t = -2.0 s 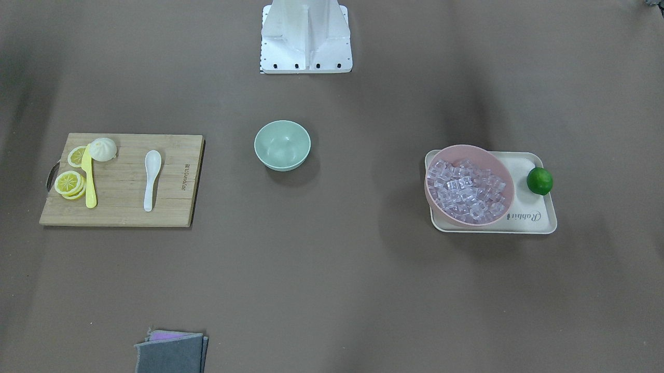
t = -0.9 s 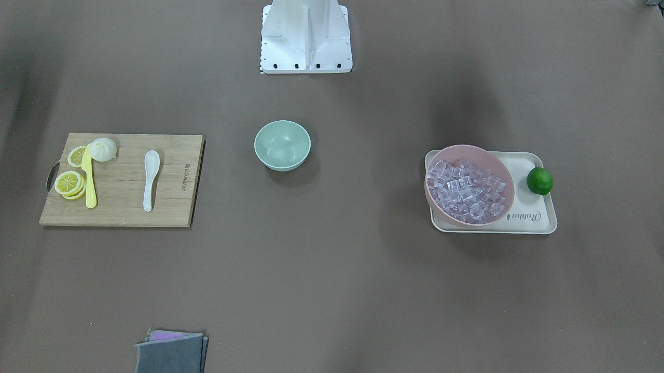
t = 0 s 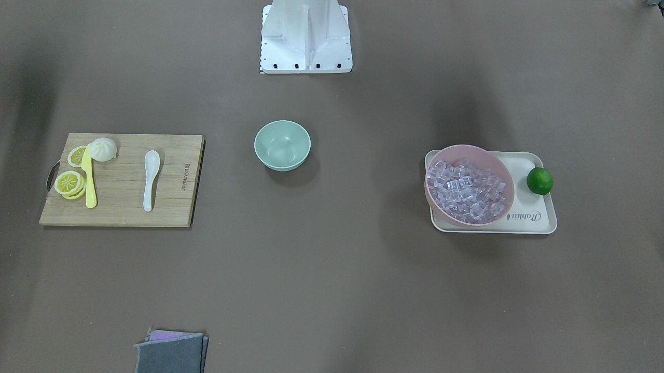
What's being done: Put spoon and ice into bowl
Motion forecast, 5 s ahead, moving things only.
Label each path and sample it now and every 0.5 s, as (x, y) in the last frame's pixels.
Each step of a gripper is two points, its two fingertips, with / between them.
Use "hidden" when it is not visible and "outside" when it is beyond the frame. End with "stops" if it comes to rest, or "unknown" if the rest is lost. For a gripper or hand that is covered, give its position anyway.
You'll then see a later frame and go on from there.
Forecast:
clear ice cube: (466, 195) (466, 195) (466, 195) (466, 195) (466, 195) (466, 195) (466, 195) (466, 195) (466, 195) (456, 190) (434, 181)
robot's left gripper: outside outside/(661, 149) (607, 178)/(567, 163) (529, 186)/(491, 172) (497, 189)/(462, 178) (484, 192)/(455, 183) (480, 195)/(455, 188) (474, 200)/(450, 193) (472, 200)/(451, 194) (467, 199)/(455, 196) (464, 194)/(452, 190)
robot's right gripper: outside outside (28, 166)/outside (82, 176)/(33, 192) (101, 176)/(52, 190) stops

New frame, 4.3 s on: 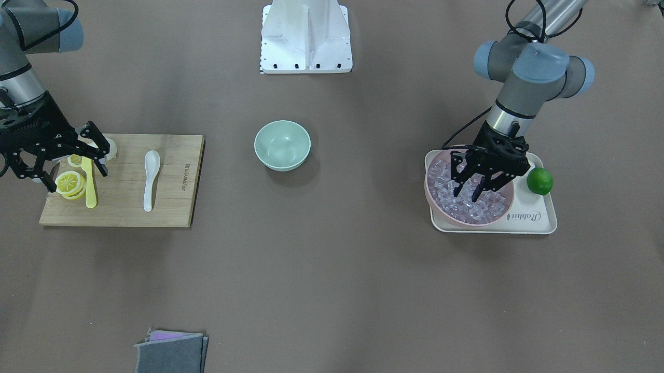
clear ice cube: (466, 195) (445, 185) (423, 176) (402, 167) (349, 152) (300, 140) (293, 141) (289, 145) (284, 148) stops
robot's left gripper: (471, 200)/(452, 195) (467, 198)/(455, 194) (455, 185)/(443, 181) (403, 173)/(392, 168) (331, 155)/(320, 151) (302, 146)/(291, 142) (297, 147)/(286, 143) (304, 145)/(277, 134) (348, 150)/(311, 135) (507, 183)/(464, 171) (661, 185)/(612, 172)
robot's right gripper: (104, 176)/(56, 190) (105, 176)/(57, 190) (105, 176)/(57, 190) (105, 176)/(57, 190) (106, 176)/(58, 190) (108, 176)/(60, 190) (110, 176)/(62, 190) (111, 175)/(63, 190) (121, 175)/(75, 187) (144, 175)/(102, 181) (159, 179)/(120, 182)

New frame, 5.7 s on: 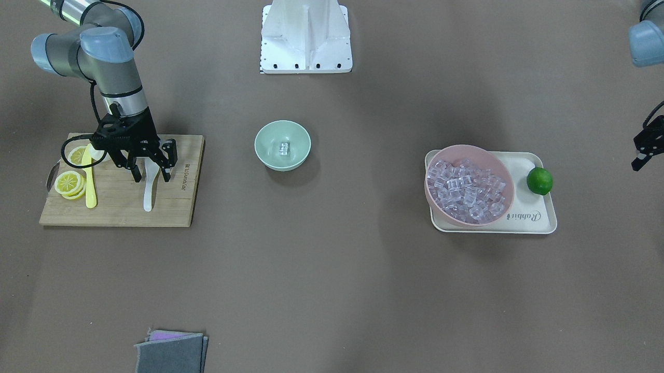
white spoon: (151, 177) (154, 177) (156, 176) (160, 175) (176, 170) (222, 151) (248, 147) (262, 151) (276, 155) stops
robot's right gripper: (167, 180)/(136, 181) (158, 182)/(144, 183) (158, 183)/(147, 183) (167, 178)/(158, 178) (200, 168)/(191, 167) (241, 149)/(232, 146) (261, 151)/(253, 148) (271, 159)/(263, 155) (282, 160)/(255, 149) (279, 165)/(242, 153) (241, 189)/(198, 180)

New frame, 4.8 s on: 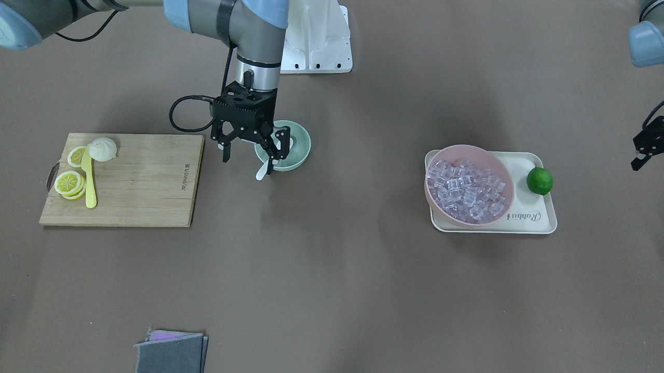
robot's left gripper: outside/(631, 167) outside/(663, 150) outside stops
robot's right gripper: (257, 180)/(216, 170) (203, 203)/(156, 200) (108, 209)/(52, 216) outside outside outside outside outside stops

